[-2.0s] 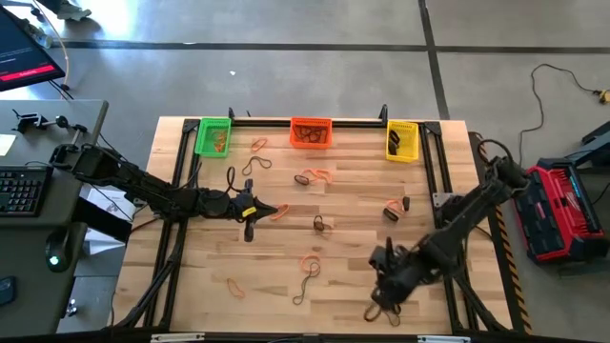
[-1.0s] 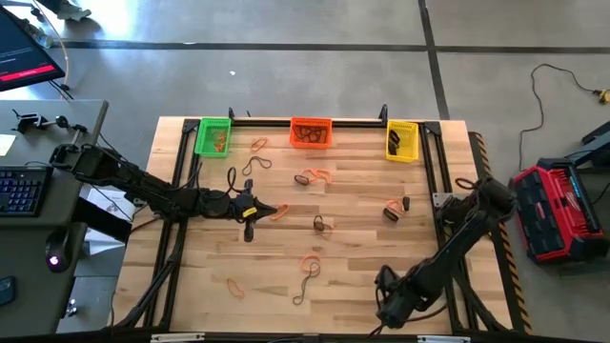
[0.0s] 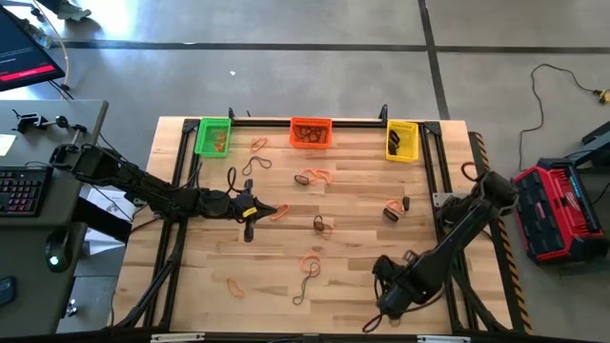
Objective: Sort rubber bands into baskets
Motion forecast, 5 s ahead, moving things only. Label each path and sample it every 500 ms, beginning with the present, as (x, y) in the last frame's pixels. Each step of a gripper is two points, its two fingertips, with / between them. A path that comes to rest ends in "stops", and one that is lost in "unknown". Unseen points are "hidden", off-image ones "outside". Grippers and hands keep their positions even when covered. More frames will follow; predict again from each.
robot's left gripper: (278, 211)/(278, 211) (277, 211)/(277, 211) (277, 211)/(277, 211) (277, 211)/(277, 211) (277, 212)/(277, 212) (277, 212)/(277, 212) (277, 211)/(277, 211) (277, 211)/(277, 211) (277, 212)/(277, 212) (274, 237)/(274, 237) (239, 267)/(239, 267)
robot's right gripper: (392, 285)/(392, 285) (394, 298)/(397, 292) (398, 296)/(398, 295) (380, 254)/(380, 254) (388, 162)/(388, 162) (402, 134)/(402, 134) (405, 141)/(405, 141) (403, 148)/(408, 146) (398, 140)/(398, 140) (369, 147)/(369, 147) (351, 163)/(351, 163)

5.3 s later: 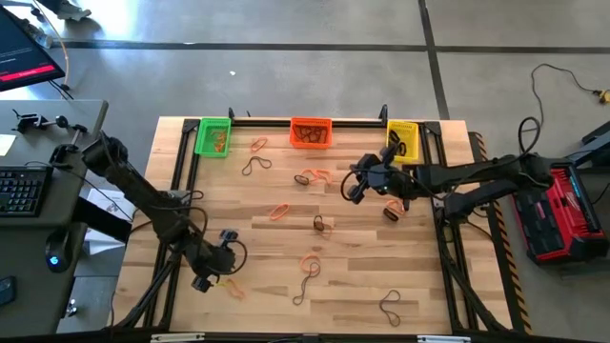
orange rubber band: (234, 288) (234, 289) (234, 290) (224, 294) hidden hidden hidden hidden (303, 134) stops
robot's left gripper: (234, 269)/(233, 271) (232, 269)/(227, 278) (232, 272)/(227, 282) (230, 281)/(228, 283) (238, 268)/(238, 268) (261, 219)/(261, 219) (277, 159)/(277, 159) (294, 137)/(294, 137) (297, 127)/(297, 127) (305, 124)/(305, 124) (303, 128)/(303, 128)

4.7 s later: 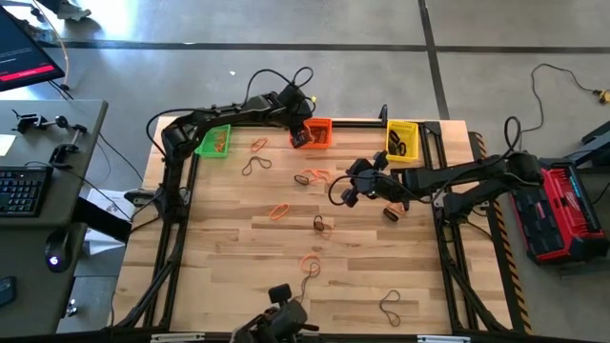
robot's left gripper: (304, 127)/(304, 127) (302, 129)/(302, 130) (305, 128)/(306, 132) (320, 134)/(320, 134) (325, 130)/(325, 130) (300, 145)/(300, 145) (279, 177)/(279, 177) (276, 191)/(276, 191) stops
robot's right gripper: (346, 172)/(346, 172) (346, 172)/(346, 172) (346, 172)/(346, 172) (346, 172)/(346, 172) (345, 171)/(345, 171) (341, 174)/(341, 174) (336, 197)/(336, 197) (332, 223)/(334, 218) (322, 222)/(326, 214) (326, 183)/(332, 177) (327, 181)/(331, 176)

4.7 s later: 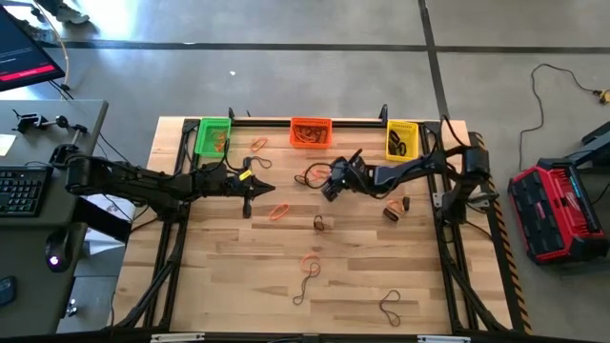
orange rubber band: (323, 175) (323, 175) (323, 175) (312, 173) (303, 175) (291, 169) (267, 152) (240, 141) (224, 139) hidden hidden
robot's left gripper: (275, 188)/(275, 188) (273, 189)/(273, 189) (272, 186)/(272, 186) (276, 173)/(276, 173) (288, 169)/(290, 177) (290, 166)/(291, 168) (272, 149)/(272, 149) (233, 141)/(233, 141) (209, 140)/(209, 140) (215, 142)/(215, 142) (215, 140)/(219, 143)
robot's right gripper: (327, 178)/(333, 172) (325, 179)/(327, 177) (319, 167)/(319, 167) (308, 161)/(308, 161) (297, 163)/(297, 163) (296, 166)/(296, 166) (298, 160)/(300, 153) (307, 146)/(309, 141) (310, 145)/(310, 143) (311, 149)/(312, 148) (312, 150)/(313, 149)

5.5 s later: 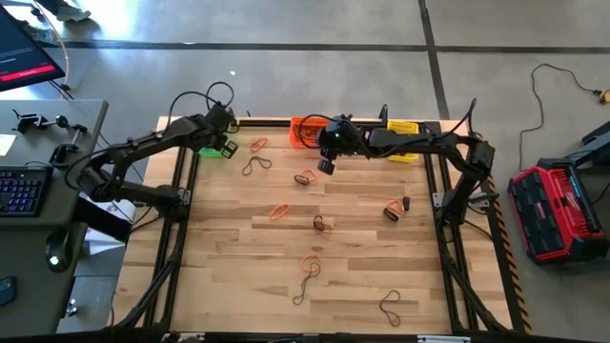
orange rubber band: (306, 135) (306, 135) (306, 135) (306, 135) (306, 135) (306, 135) (306, 135) (306, 135) (305, 135) (303, 131) (292, 128)
robot's left gripper: (213, 135)/(218, 138) (239, 127)/(241, 129) (244, 123)/(244, 123) (244, 122)/(245, 122) (244, 122)/(244, 122) (244, 123)/(244, 124) (244, 124)/(244, 124) (245, 125)/(246, 125) (245, 126)/(245, 126) (245, 126)/(245, 126) (259, 135)/(259, 136)
robot's right gripper: (316, 148)/(317, 144) (308, 138)/(308, 135) (309, 139)/(312, 135) (311, 141)/(314, 137) (312, 141)/(314, 138) (315, 139)/(315, 139) (314, 140)/(315, 138) (312, 140)/(313, 137) (313, 140)/(313, 140) (310, 130)/(310, 130) (296, 129)/(296, 129)

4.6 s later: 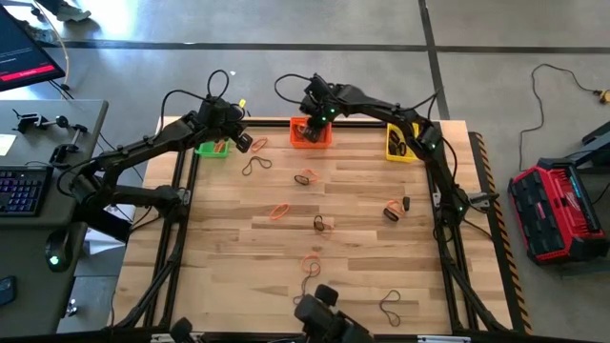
orange rubber band: (303, 131) (289, 128) (281, 146) (274, 157) (274, 158) (274, 158) stops
robot's left gripper: (245, 126)/(245, 126) (265, 140)/(265, 140) (270, 148)/(271, 150) (272, 147)/(273, 156) (271, 154)/(271, 155) (271, 153)/(272, 156) (272, 152)/(273, 156) (272, 155)/(272, 155) (270, 155)/(270, 156) (270, 155)/(271, 163) (272, 154)/(274, 164)
robot's right gripper: (308, 129)/(308, 129) (293, 132)/(293, 132) (282, 148)/(282, 148) (278, 154)/(278, 154) (277, 155)/(277, 155) (277, 156)/(277, 156) (276, 159)/(276, 159) (277, 160)/(277, 160) stops

